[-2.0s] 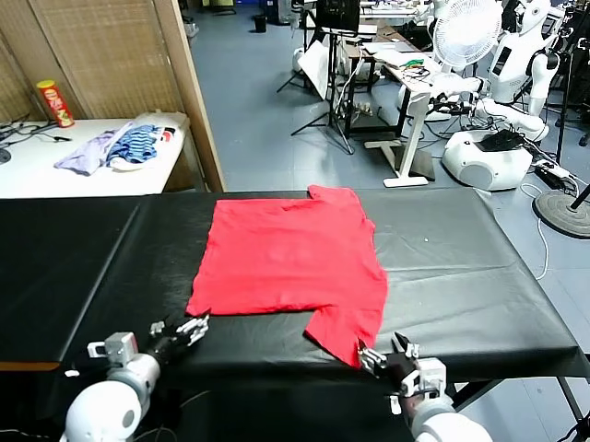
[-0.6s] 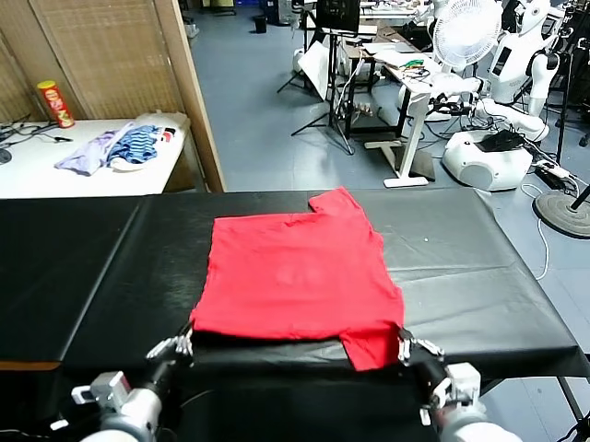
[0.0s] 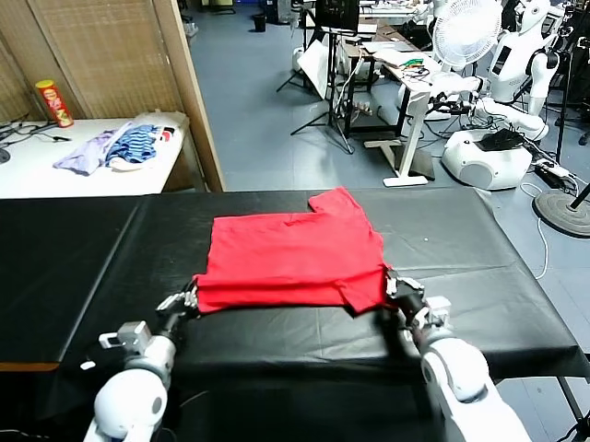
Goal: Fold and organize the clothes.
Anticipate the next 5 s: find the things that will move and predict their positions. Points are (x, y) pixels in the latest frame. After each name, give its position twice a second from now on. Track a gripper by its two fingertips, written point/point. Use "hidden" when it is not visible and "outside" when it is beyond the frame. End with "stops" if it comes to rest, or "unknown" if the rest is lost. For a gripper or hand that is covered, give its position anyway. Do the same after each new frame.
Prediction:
red t-shirt: (299, 256) (298, 254) (296, 253) (295, 257) (293, 262) (292, 273) (292, 285) (291, 292) (291, 292) (292, 291) (291, 287)
robot's left gripper: (196, 277)/(199, 277) (186, 277)/(208, 275) (188, 300)/(220, 295) (203, 302)/(207, 301) (192, 311)/(195, 311) (177, 347)/(195, 349) (167, 312)/(205, 316) (187, 256)/(217, 253) (197, 250)/(224, 247) (216, 246)/(218, 246) (205, 237)/(207, 237)
robot's right gripper: (374, 252)/(372, 253) (390, 263)/(362, 269) (394, 289)/(366, 295) (381, 292)/(378, 293) (393, 313)/(390, 314) (411, 338)/(384, 345) (421, 261)/(386, 267) (386, 213)/(357, 218) (363, 221)/(339, 225) (349, 220)/(347, 220) (361, 219)/(358, 219)

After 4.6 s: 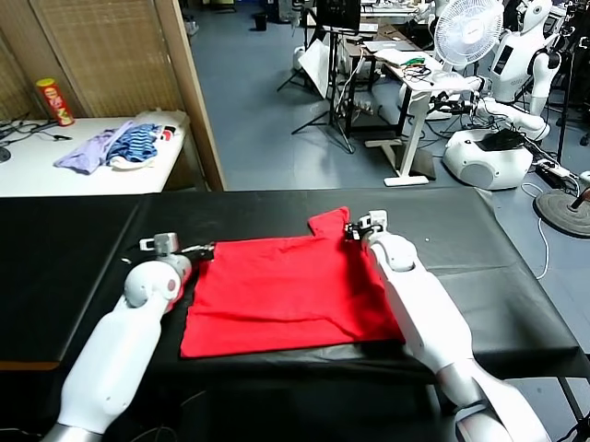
red t-shirt: (292, 291) (290, 285) (289, 297) (290, 301) (291, 305) (291, 309) (286, 299) (285, 298) (285, 298) (269, 296) (255, 292)
robot's left gripper: (215, 244)/(217, 244) (201, 239)/(204, 239) (196, 263)/(199, 263) (188, 303)/(203, 306) (181, 290)/(215, 291) (200, 292)/(216, 289) (198, 276)/(201, 276) (175, 277)/(206, 274) (188, 300)/(205, 296) (178, 289)/(182, 289) (145, 275)/(149, 276)
robot's right gripper: (351, 216)/(349, 216) (364, 223)/(362, 223) (378, 261)/(375, 262) (391, 280)/(374, 283) (408, 250)/(376, 253) (379, 260)/(369, 261) (368, 257)/(363, 257) (393, 258)/(361, 261) (392, 260)/(360, 263) (398, 258)/(365, 260) (399, 257)/(365, 259)

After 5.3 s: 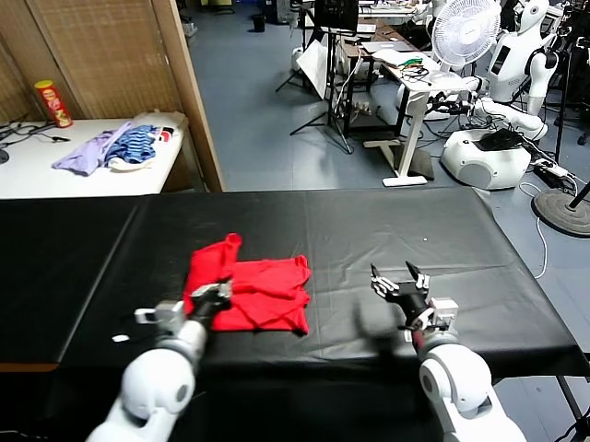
red t-shirt: (247, 289) (260, 290) (261, 292) (261, 293) (261, 293) (261, 293) (218, 288) (169, 283) (209, 291) (242, 297) (246, 295)
robot's left gripper: (229, 274)/(233, 274) (283, 275)/(287, 274) (274, 275)/(303, 270) (200, 284)/(232, 278) (199, 290)/(224, 278) (217, 293)/(227, 285) (197, 289)/(201, 288) (110, 256)/(115, 257) (206, 268)/(210, 269) (276, 273)/(306, 281) (247, 261)/(285, 267)
robot's right gripper: (408, 261)/(373, 262) (406, 262)/(372, 263) (372, 257)/(340, 262) (320, 262)/(291, 275) (322, 252)/(291, 261) (353, 234)/(319, 238) (385, 256)/(350, 259) (380, 261)/(345, 265) (383, 269)/(348, 273) (347, 294)/(315, 302) (301, 297)/(279, 299)

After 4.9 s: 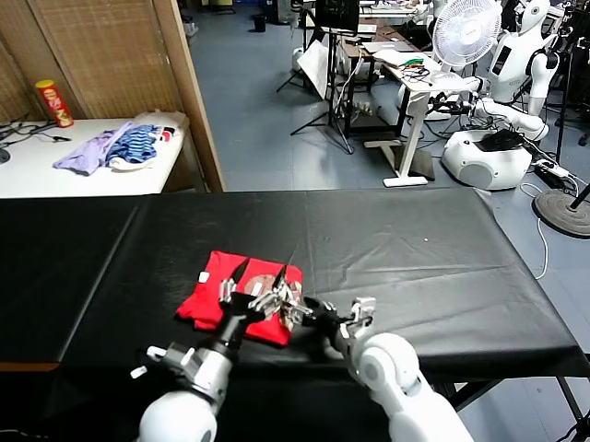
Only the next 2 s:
red t-shirt: (242, 297) (263, 284) (265, 284) stops
robot's left gripper: (253, 261)/(290, 268) (229, 264)/(267, 269) (206, 281)/(244, 283) (169, 311)/(209, 313) (142, 359)/(185, 357)
robot's right gripper: (308, 298)/(281, 300) (301, 274)/(299, 274) (346, 250)/(318, 268) (404, 292)/(364, 303) (428, 348)/(386, 351)

